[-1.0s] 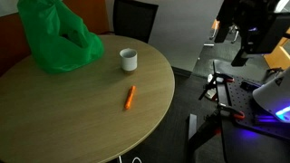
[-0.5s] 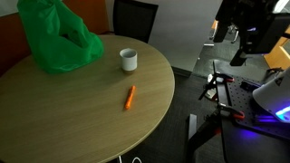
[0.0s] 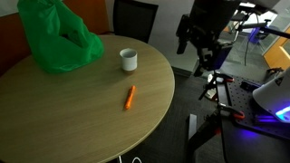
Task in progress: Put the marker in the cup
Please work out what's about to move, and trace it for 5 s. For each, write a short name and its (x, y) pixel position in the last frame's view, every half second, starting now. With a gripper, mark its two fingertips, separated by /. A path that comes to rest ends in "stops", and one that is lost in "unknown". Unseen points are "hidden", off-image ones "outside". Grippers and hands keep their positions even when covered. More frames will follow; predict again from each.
orange marker: (130, 97) (130, 97) (130, 97) (130, 97) (130, 97) (130, 97) (130, 97) (131, 97) (132, 97) (128, 92) (121, 81)
gripper: (180, 54)/(196, 74) (151, 68)/(170, 82) (139, 72)/(156, 85) (139, 73)/(156, 86) (128, 80)/(146, 91) (123, 89)/(141, 97) (124, 91)/(139, 96) (129, 97)/(136, 99) (131, 98)/(134, 99) (125, 91)/(129, 93) (119, 81)/(122, 83)

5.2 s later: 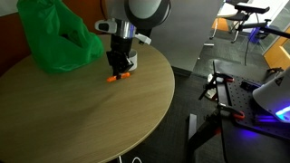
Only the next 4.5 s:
orange marker: (118, 77) (114, 70) (113, 65) (112, 63) (109, 51) (111, 45) (116, 46) (121, 51) (125, 55) (126, 58)
gripper: (115, 76)/(118, 78) (108, 67)/(111, 69) (111, 63)/(113, 65) (110, 62)/(112, 64) (106, 49)/(108, 51) (110, 42)/(112, 44) (115, 45)/(116, 47) (120, 49)/(121, 51) (121, 44)/(127, 52) (125, 32)/(133, 42)

